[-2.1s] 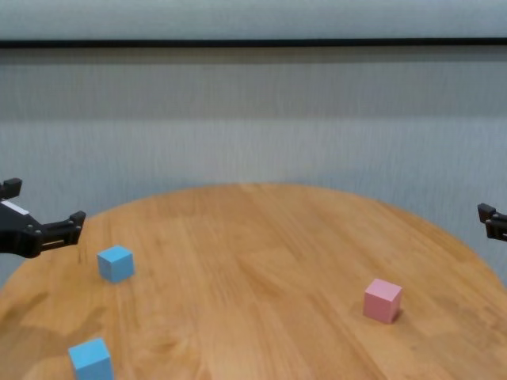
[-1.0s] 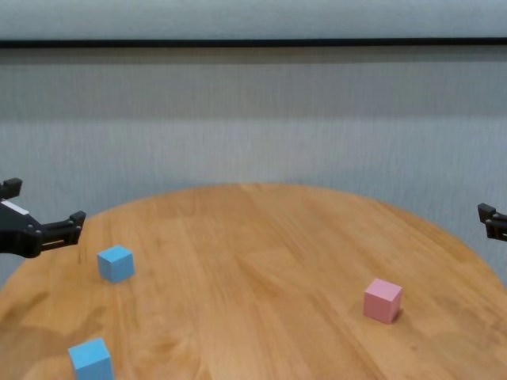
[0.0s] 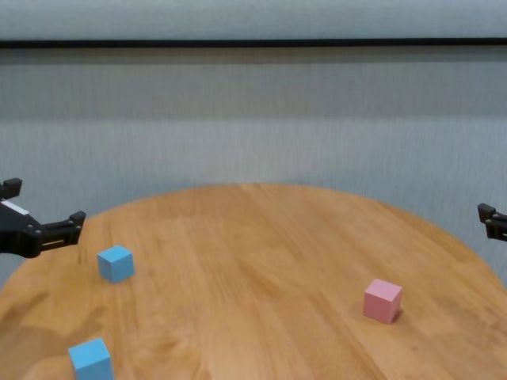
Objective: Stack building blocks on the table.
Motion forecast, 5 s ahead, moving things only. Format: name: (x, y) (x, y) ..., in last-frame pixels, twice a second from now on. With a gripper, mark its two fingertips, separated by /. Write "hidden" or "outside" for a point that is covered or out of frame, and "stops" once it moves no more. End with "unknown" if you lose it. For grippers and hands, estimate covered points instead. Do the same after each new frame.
robot's left gripper: (17, 173)/(76, 205) (20, 173)/(78, 205) (33, 159)/(88, 193) (53, 164)/(104, 201) (73, 202)/(118, 242) (82, 236)/(126, 277) (81, 261)/(124, 301) (81, 280)/(123, 322) (82, 302)/(123, 344) (81, 310)/(122, 355) (77, 315)/(117, 359)

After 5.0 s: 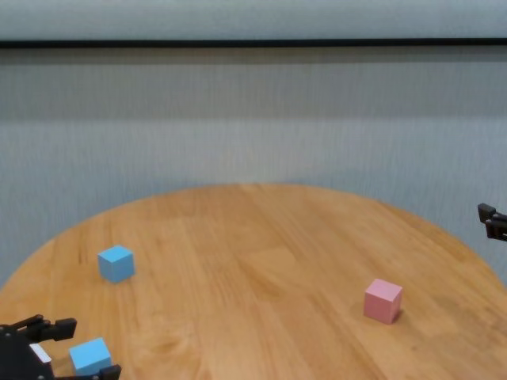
blue cube: (92, 363) (92, 363) (92, 363) (92, 363) (92, 363) (92, 363) (95, 364) (105, 320) (179, 257) (242, 233) (252, 249)
robot's left gripper: (77, 315)/(117, 359) (78, 317)/(118, 360) (85, 320)/(124, 362) (88, 326)/(128, 369) (91, 331)/(129, 373) (96, 334)/(126, 366) (99, 333)/(119, 353) (115, 296)/(133, 311) (173, 243)/(191, 257) (234, 216)/(252, 229) (251, 223)/(269, 235)

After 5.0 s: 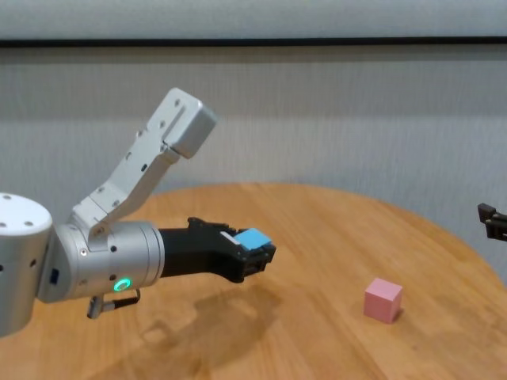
blue cube: (252, 249) (254, 256) (255, 277) (244, 287) stops
robot's left gripper: (251, 223)/(269, 235) (253, 238)/(270, 250) (253, 254)/(271, 266) (244, 260)/(265, 275) (229, 242)/(262, 264) (185, 205)/(228, 231) (138, 201)/(181, 233) (127, 211)/(168, 246) (130, 210)/(172, 245) stops
robot's right gripper: (477, 207)/outside (477, 207)/outside (477, 207)/outside (477, 207)/outside (477, 207)/outside (477, 207)/outside (476, 208)/outside (456, 217)/outside (425, 223)/(476, 203) (402, 215)/(449, 203) (384, 232)/(431, 219)

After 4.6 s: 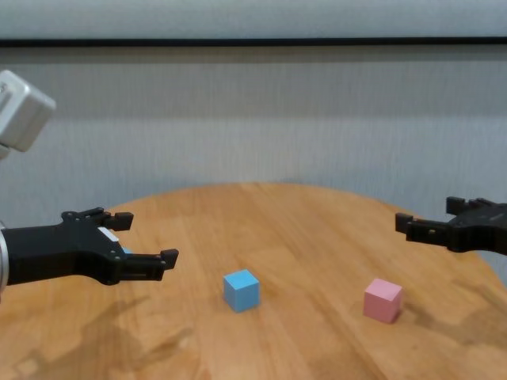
robot's right gripper: (398, 217)/(445, 204) (382, 236)/(429, 222) (371, 251)/(419, 238) (366, 262)/(413, 250) (360, 270)/(406, 259) (352, 275)/(398, 263) (350, 281)/(395, 267) (349, 288)/(395, 273) (347, 290)/(391, 274) (343, 291)/(387, 275) (342, 296)/(386, 278)

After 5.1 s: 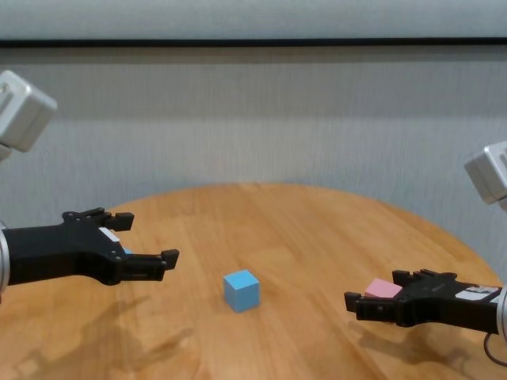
pink cube: (383, 301) (383, 301) (383, 301) (380, 302) (376, 297) (367, 269) (321, 262) (283, 260) (259, 258) (241, 259) (243, 258)
robot's right gripper: (342, 297)/(386, 279) (341, 302)/(384, 283) (340, 303)/(380, 284) (345, 300)/(374, 286) (353, 295)/(371, 286) (344, 273)/(360, 264) (306, 260)/(323, 250) (261, 256)/(279, 246) (234, 254)/(252, 244) (221, 255)/(239, 245) (220, 255)/(238, 245)

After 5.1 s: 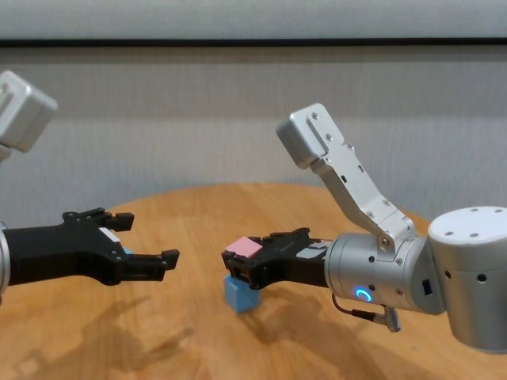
robot's left gripper: (132, 210)/(174, 245) (132, 210)/(174, 245) (132, 210)/(174, 245) (132, 210)/(174, 245) (132, 210)/(174, 245) (132, 210)/(174, 245) (132, 210)/(174, 245) (132, 210)/(174, 245) (132, 210)/(174, 245) (132, 210)/(174, 245) (120, 215)/(161, 248)
robot's right gripper: (220, 255)/(238, 245) (216, 257)/(234, 247) (214, 262)/(233, 251) (217, 262)/(235, 251) (219, 262)/(237, 251) (217, 261)/(241, 248) (218, 246)/(256, 227) (250, 199)/(297, 179) (309, 180)/(357, 161) (346, 194)/(394, 176) (348, 199)/(396, 180)

